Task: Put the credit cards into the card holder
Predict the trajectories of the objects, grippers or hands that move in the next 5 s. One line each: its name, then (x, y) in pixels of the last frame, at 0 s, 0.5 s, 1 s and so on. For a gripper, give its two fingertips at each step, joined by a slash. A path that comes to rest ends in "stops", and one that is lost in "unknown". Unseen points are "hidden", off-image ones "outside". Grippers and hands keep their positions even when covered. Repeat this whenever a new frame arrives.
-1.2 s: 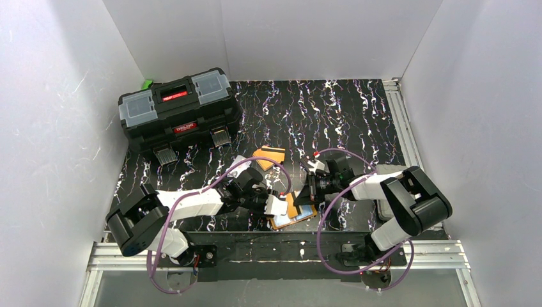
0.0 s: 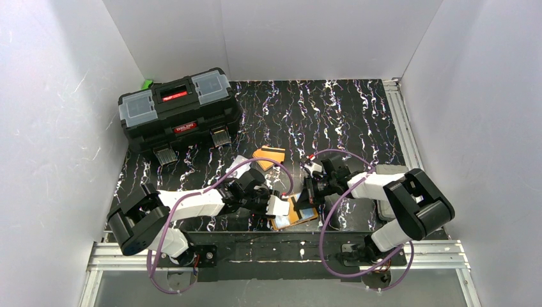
orange credit card with black stripe: (296, 208) (294, 210) (292, 211) (289, 213) (287, 214) (285, 214) stops
robot's left gripper: (275, 206)/(274, 213) (276, 206)/(274, 213) (274, 205)/(273, 213) (272, 204)/(271, 212) (273, 203)/(272, 211) (273, 202)/(272, 210) (273, 203)/(272, 209) (272, 203)/(272, 209) (268, 200)/(268, 208) (270, 202)/(269, 211) (265, 194)/(266, 203)
robot's right gripper: (295, 209)/(295, 209) (289, 208)/(295, 210) (292, 207)/(301, 208) (289, 208)/(298, 208) (287, 211)/(295, 210) (285, 211)/(292, 210) (284, 212)/(290, 211) (282, 212)/(290, 210) (296, 201)/(307, 201) (308, 202)/(322, 205) (307, 196)/(319, 198)

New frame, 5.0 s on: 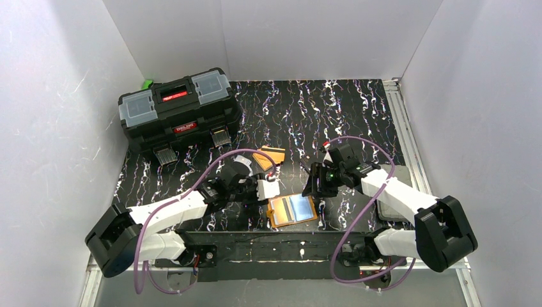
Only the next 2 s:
robot's left gripper: (264, 189)/(265, 200) (265, 174)/(268, 194) (269, 186)/(267, 205) (275, 187)/(272, 205) (274, 191)/(270, 208)
robot's right gripper: (303, 194)/(314, 196) (306, 169)/(318, 172) (302, 200)/(314, 201) (299, 202)/(310, 203) (297, 204)/(308, 206)

